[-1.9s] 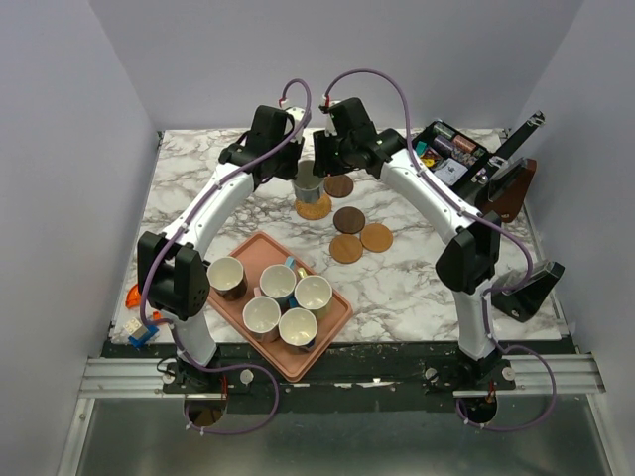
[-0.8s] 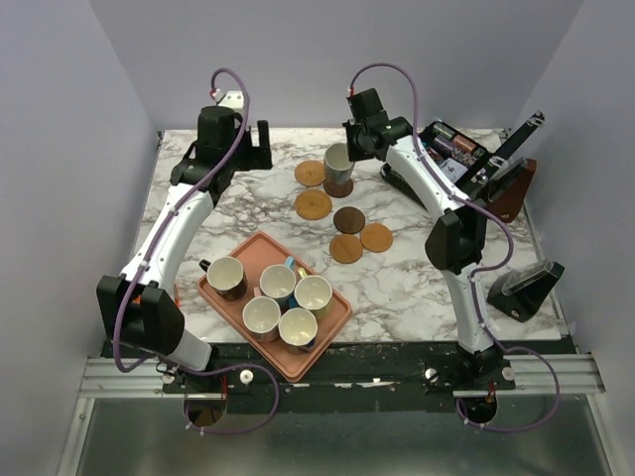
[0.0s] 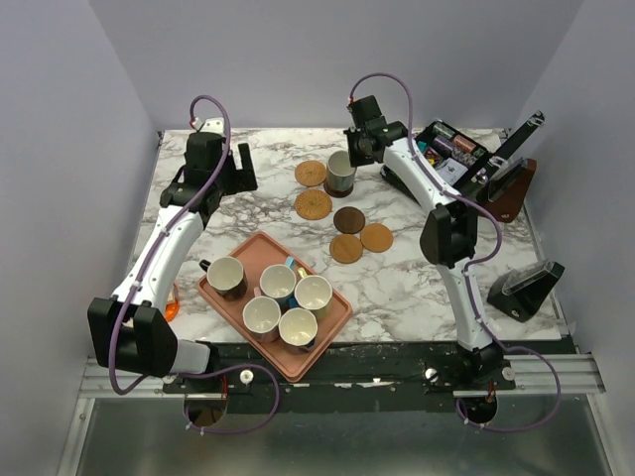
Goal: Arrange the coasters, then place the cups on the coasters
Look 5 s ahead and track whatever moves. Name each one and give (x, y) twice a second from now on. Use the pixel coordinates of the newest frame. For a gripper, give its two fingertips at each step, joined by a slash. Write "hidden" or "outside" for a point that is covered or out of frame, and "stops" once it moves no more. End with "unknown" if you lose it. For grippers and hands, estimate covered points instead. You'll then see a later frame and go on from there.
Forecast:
black mug with cream interior: (227, 278) (227, 278) (227, 278) (227, 278) (228, 278) (230, 276) (239, 258) (249, 250) (251, 252) (251, 252) (246, 228)
robot's left gripper: (217, 180)/(251, 176) (215, 185)/(249, 181) (215, 187)/(249, 182) (215, 189)/(249, 183) (189, 244)/(221, 226) (207, 293)/(223, 281) (216, 272)/(216, 272) (238, 247)/(238, 247) (221, 245)/(249, 246) (230, 261)/(243, 255) (230, 234)/(230, 234)
robot's right gripper: (356, 164)/(356, 164) (354, 164)/(354, 164) (350, 162)/(354, 162) (341, 159)/(359, 157) (337, 138)/(364, 134) (337, 130)/(364, 127) (338, 138)/(364, 134) (340, 138)/(367, 134) (341, 142)/(367, 138) (341, 144)/(367, 140) (345, 149)/(371, 145)

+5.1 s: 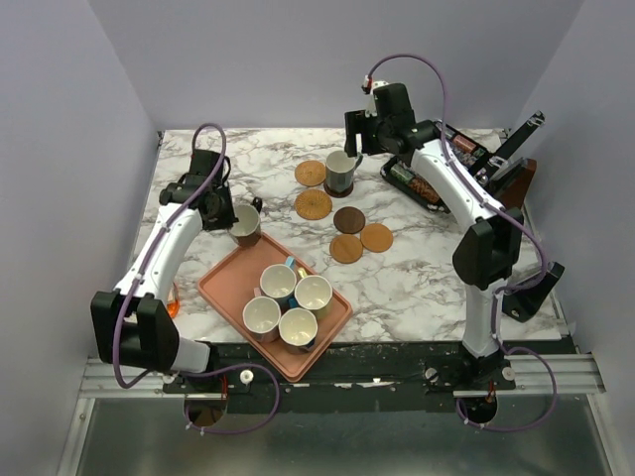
black mug with cream interior: (245, 224) (261, 182) (280, 176) (297, 176) (298, 175) (302, 169) (301, 156) (294, 147) (298, 150) (300, 154) (302, 158)
robot's left gripper: (229, 225)/(229, 225) (246, 178)/(246, 178) (267, 170)/(267, 170) (284, 173)/(284, 173) (278, 175)/(298, 171) (289, 173)/(289, 173) (287, 159)/(287, 159) (276, 147)/(276, 147) (284, 152)/(284, 152) (285, 158)/(285, 158) (287, 162)/(287, 162)
robot's right gripper: (346, 149)/(372, 144) (329, 150)/(351, 145) (294, 164)/(310, 159) (307, 169)/(309, 169) (313, 166)/(313, 166) (315, 163)/(315, 163) (305, 160)/(325, 155) (338, 148)/(363, 143) (353, 163)/(379, 161) stops

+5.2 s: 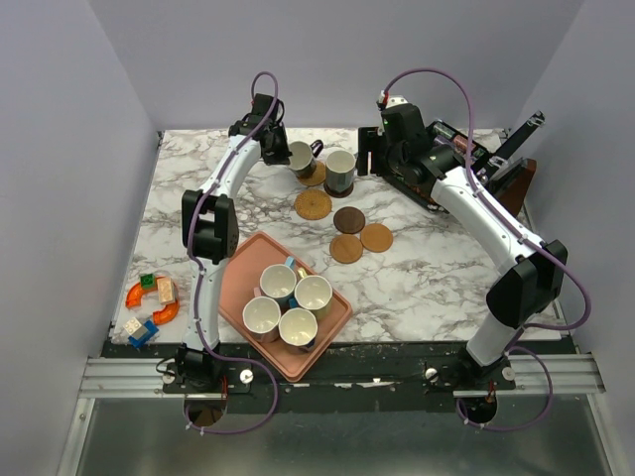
light blue mug: (279, 286) (279, 286) (279, 286) (279, 286) (279, 286) (279, 286) (279, 286) (279, 286) (278, 285) (276, 273) (276, 252)
robot's left gripper: (288, 162)/(288, 162) (290, 163)/(290, 163) (289, 163)/(292, 162) (286, 157)/(298, 154) (285, 150)/(310, 145) (261, 141)/(292, 140) (255, 251)/(283, 253) (259, 274)/(273, 274) (264, 280)/(269, 280) (262, 280)/(262, 280) (260, 247)/(260, 247)
robot's right gripper: (358, 164)/(384, 162) (359, 165)/(384, 163) (358, 165)/(384, 163) (357, 166)/(383, 164) (358, 165)/(383, 163) (348, 179)/(368, 173) (350, 202)/(368, 196) (354, 203)/(369, 198) (359, 201)/(370, 199) (365, 194)/(377, 191) (368, 191)/(380, 189)

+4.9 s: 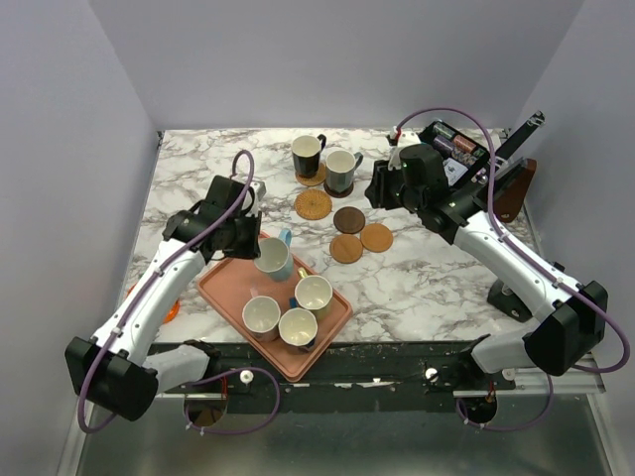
light blue mug: (275, 258) (282, 227) (298, 198) (309, 188) (310, 188) (311, 190) (316, 188) stops
robot's left gripper: (260, 254)/(260, 254) (269, 220)/(269, 220) (288, 187)/(288, 187) (299, 177)/(299, 177) (301, 177)/(301, 177) (303, 179)/(303, 179) (304, 174)/(308, 179) (300, 164)/(314, 179) (301, 150)/(319, 165) (288, 133)/(313, 140) (259, 163)/(287, 165)
robot's right gripper: (367, 191)/(379, 189) (371, 188)/(383, 186) (377, 184)/(390, 183) (376, 181)/(388, 179) (373, 178)/(385, 176) (372, 179)/(385, 177) (372, 179)/(385, 177) (372, 179)/(386, 177) (371, 179)/(387, 177) (370, 180)/(389, 177) (360, 187)/(381, 181)

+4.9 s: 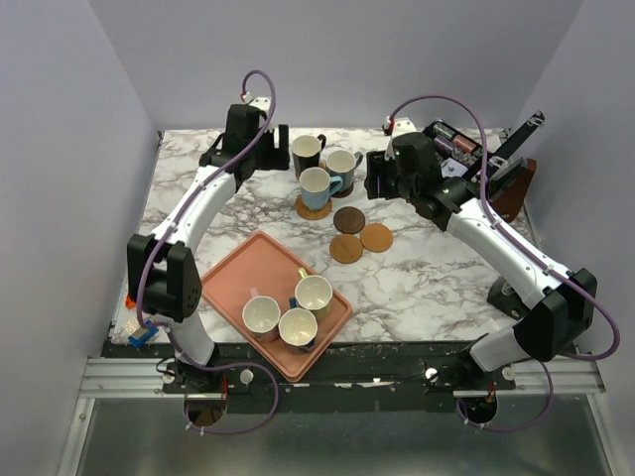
pale yellow mug: (314, 297) (314, 297) (314, 297) (315, 295) (324, 277) (342, 235) (352, 209) stops
robot's left gripper: (261, 157)/(289, 159) (247, 208)/(275, 210) (239, 215)/(268, 215) (233, 218)/(263, 219) (229, 216)/(259, 217) (220, 211)/(252, 211) (218, 206)/(251, 206) (219, 202)/(252, 202) stops
robot's right gripper: (366, 183)/(388, 178) (318, 250)/(328, 236) (313, 278)/(321, 263) (316, 283)/(316, 283) (330, 262)/(330, 262) (373, 218)/(373, 218) (367, 202)/(367, 202) stops

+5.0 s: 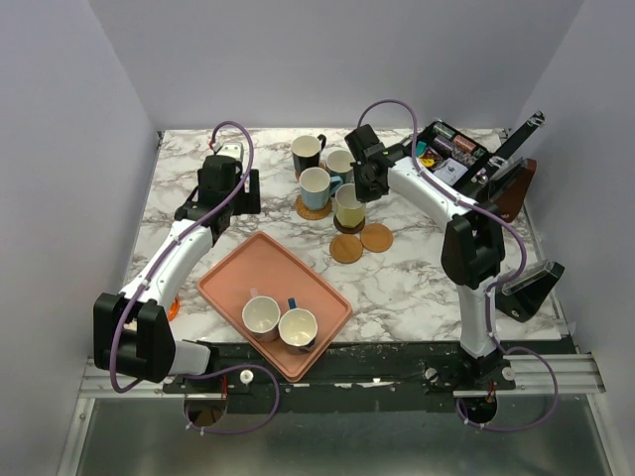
pale pink mug: (262, 317) (262, 317) (262, 317) (262, 317) (262, 317) (266, 286) (299, 237) (318, 211) (328, 213) (367, 199) (383, 221)
robot's left gripper: (221, 198)/(253, 198) (221, 198)/(253, 198) (224, 218)/(255, 216) (224, 286)/(253, 282) (239, 322)/(254, 317) (242, 283)/(242, 283) (283, 217)/(283, 217) (306, 212)/(306, 212) (307, 207)/(317, 207) (267, 177)/(299, 176) (258, 188)/(289, 185)
robot's right gripper: (366, 200)/(366, 200) (353, 197)/(378, 196) (364, 170)/(392, 172) (364, 174)/(390, 175) (364, 185)/(388, 185) (368, 178)/(393, 178) (339, 180)/(361, 174) (322, 201)/(339, 192) (339, 200)/(339, 200) (387, 189)/(388, 189) (403, 220)/(404, 220)

